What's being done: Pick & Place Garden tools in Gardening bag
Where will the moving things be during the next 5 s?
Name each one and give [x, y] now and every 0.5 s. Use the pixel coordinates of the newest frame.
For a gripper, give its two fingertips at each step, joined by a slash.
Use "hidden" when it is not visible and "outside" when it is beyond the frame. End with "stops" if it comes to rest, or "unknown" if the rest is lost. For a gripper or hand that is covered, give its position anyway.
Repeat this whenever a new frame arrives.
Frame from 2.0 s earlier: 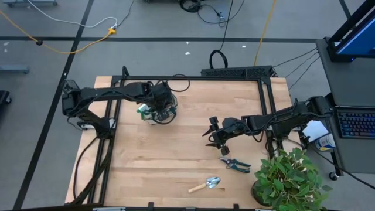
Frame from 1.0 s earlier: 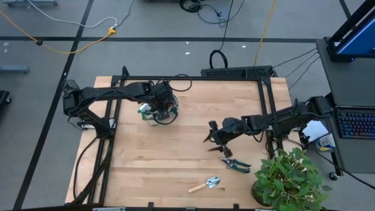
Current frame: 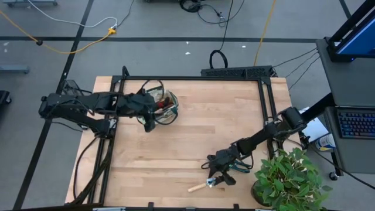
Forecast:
robot's left gripper: [161, 105]/[163, 113] [162, 111]/[164, 119] [162, 111]/[164, 119] [162, 111]/[164, 119] [162, 111]/[164, 119] [162, 111]/[164, 119] [164, 117]/[166, 125] [181, 146]/[178, 154] [195, 165]/[192, 173] [200, 177]/[195, 184] [201, 178]/[196, 185]
robot's right gripper: [213, 185]/[209, 178] [212, 183]/[208, 176] [212, 184]/[210, 179] [209, 182]/[205, 176] [210, 186]/[204, 179] [210, 180]/[204, 174] [208, 177]/[203, 172] [206, 176]/[203, 172] [206, 179]/[204, 176] [212, 186]/[210, 182] [212, 186]/[211, 182]

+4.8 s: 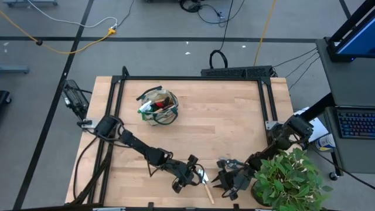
wooden-handled trowel: [206, 185] [206, 185] [206, 185] [212, 176] [203, 178] [193, 164] [180, 131] [170, 110] [162, 107] [161, 104] [166, 103]
robot's left gripper: [200, 177]/[196, 184] [202, 177]/[198, 184] [203, 176]/[200, 181] [203, 175]/[203, 175] [197, 177]/[197, 177] [184, 165]/[184, 165] [171, 132]/[171, 132] [165, 111]/[165, 111] [151, 109]/[151, 109] [152, 108]/[152, 108] [160, 109]/[160, 109]
robot's right gripper: [213, 186]/[211, 183] [212, 184]/[211, 181] [210, 182]/[209, 179] [209, 181]/[208, 178] [203, 178]/[203, 174] [204, 169]/[203, 165] stops

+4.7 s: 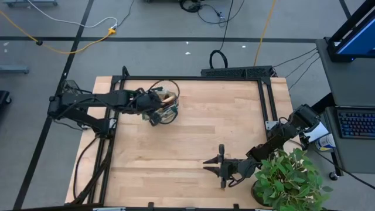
canvas gardening bag: [160, 107] [163, 107] [163, 107] [162, 107] [162, 107] [165, 107] [170, 107] [173, 109] [174, 114] stops
wooden-handled trowel: [163, 103] [167, 103] [167, 103] [165, 104] [165, 105] [168, 105] [172, 105] [176, 108] [178, 113] stops
robot's left gripper: [156, 106]/[156, 106] [160, 110]/[161, 110] [159, 106]/[160, 110] [152, 102]/[154, 106] [155, 105]/[156, 108] [159, 111]/[159, 111] [163, 106]/[163, 106] [167, 109]/[167, 109] [167, 111]/[168, 113] [165, 105]/[166, 109] [171, 107]/[172, 111]
robot's right gripper: [204, 167]/[203, 163] [204, 166]/[204, 163] [204, 166]/[204, 163] [202, 159]/[202, 155] [197, 152]/[197, 149] [196, 152]/[196, 148] [196, 151]/[196, 147] [190, 140]/[190, 136] [190, 136]/[189, 133] [190, 133]/[189, 130] [197, 149]/[196, 144]

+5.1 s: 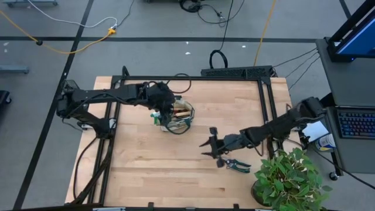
green-handled pruning shears: [236, 165] [236, 165] [236, 165] [236, 164] [232, 156] [213, 135] [193, 111] [183, 106] [181, 107] [178, 108] [173, 107]
robot's left gripper: [173, 107]/[174, 111] [164, 98]/[166, 102] [152, 98]/[155, 101] stops
robot's right gripper: [201, 153]/[200, 147] [225, 167]/[225, 160] [241, 175]/[242, 168] [239, 170]/[240, 164] [237, 162]/[237, 160] [208, 139]/[208, 137] [188, 114]/[188, 112] [177, 103]/[178, 101] [178, 106]/[178, 103] [181, 112]/[181, 108] [181, 108]/[182, 102]

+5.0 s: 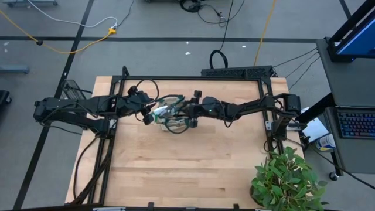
green-handled pruning shears: [173, 107] [174, 107] [175, 108] [175, 108] [176, 109] [177, 109] [177, 111] [176, 114] [175, 118] stops
robot's left gripper: [154, 99]/[156, 103] [154, 99]/[156, 103] [154, 99]/[156, 103] [154, 99]/[156, 103] [169, 105]/[170, 109] [179, 104]/[181, 108] [178, 107]/[180, 110] [179, 111]/[179, 112] [178, 111]/[178, 111] [174, 119]/[173, 123] [170, 125]/[169, 129]
robot's right gripper: [181, 108]/[182, 102] [182, 109]/[182, 108] [183, 111]/[183, 111] [185, 106]/[185, 100] [186, 109]/[186, 102] [190, 121]/[189, 115] [190, 119]/[189, 113] [190, 119]/[189, 113] [190, 120]/[189, 115] [189, 129]/[188, 124] [188, 128]/[187, 124]

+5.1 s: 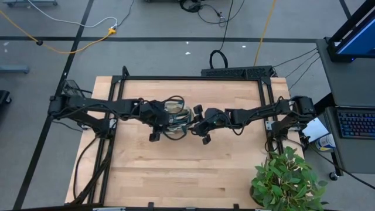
canvas gardening bag: [174, 118] [172, 123] [171, 128] [170, 131] stops
green-handled pruning shears: [175, 120] [173, 124] [172, 128] [172, 131] stops
robot's left gripper: [170, 127]/[169, 130] [166, 126]/[166, 127] [168, 138]/[168, 138] [166, 137]/[166, 138] [167, 135]/[167, 136] [169, 134]/[168, 139] [154, 119]/[153, 123] [136, 108]/[136, 108] [129, 107]/[129, 108] [139, 116]/[139, 117] [144, 121]/[144, 121]
robot's right gripper: [188, 128]/[187, 124] [187, 125]/[187, 124] [185, 127]/[184, 125] [184, 130]/[183, 126] [185, 127]/[185, 123] [185, 126]/[185, 122] [201, 119]/[201, 117] [220, 115]/[220, 115] [234, 118]/[234, 118] [242, 121]/[242, 121] [243, 124]/[243, 124]

